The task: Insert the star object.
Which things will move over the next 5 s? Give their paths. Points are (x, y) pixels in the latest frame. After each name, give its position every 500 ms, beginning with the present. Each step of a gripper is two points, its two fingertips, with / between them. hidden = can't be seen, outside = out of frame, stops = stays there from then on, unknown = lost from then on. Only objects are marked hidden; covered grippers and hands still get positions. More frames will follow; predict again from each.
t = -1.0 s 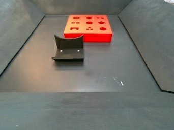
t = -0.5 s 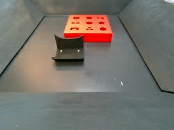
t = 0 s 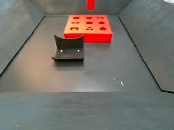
red star peg: (91, 3) (97, 7) (100, 9) (102, 11) (102, 12) (103, 13) (103, 14) (103, 15) (102, 17) (101, 19) (101, 20)
robot gripper: outside (93, 2)/(102, 2) (96, 5)/(105, 5) (98, 7)/(107, 8) (98, 8)/(107, 10) (99, 10)/(107, 11) (99, 10)/(107, 12) (98, 12)/(107, 14) (98, 14)/(106, 15) (97, 17)/(105, 18) (97, 19)/(105, 20)

